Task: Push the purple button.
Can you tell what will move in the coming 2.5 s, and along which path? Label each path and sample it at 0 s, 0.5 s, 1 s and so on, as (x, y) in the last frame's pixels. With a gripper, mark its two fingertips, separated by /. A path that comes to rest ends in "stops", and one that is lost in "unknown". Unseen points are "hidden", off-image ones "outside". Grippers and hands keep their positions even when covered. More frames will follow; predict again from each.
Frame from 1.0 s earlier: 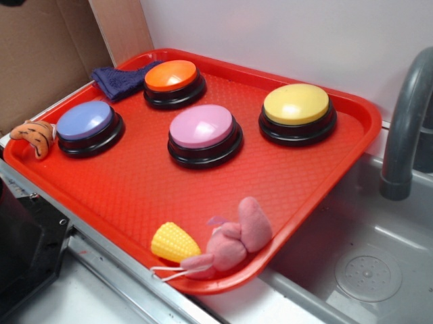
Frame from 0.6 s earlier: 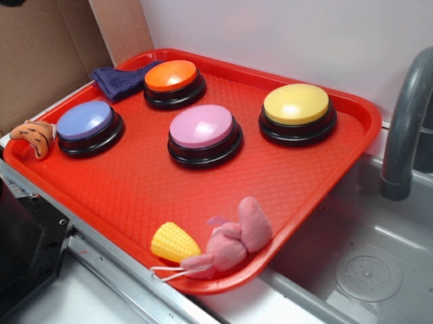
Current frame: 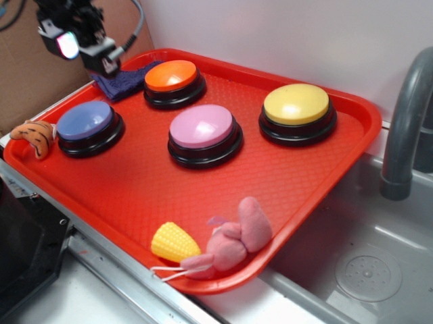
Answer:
purple button with black base: (89, 129) (89, 129) (90, 130) (63, 144) stops
orange striped plush toy: (35, 137) (35, 137) (35, 137) (23, 137) stops
robot's right gripper: (71, 58)/(105, 72) (73, 97)/(103, 111) (73, 103)/(101, 119) (64, 94)/(93, 110) (7, 41)/(46, 49) outside/(38, 45)

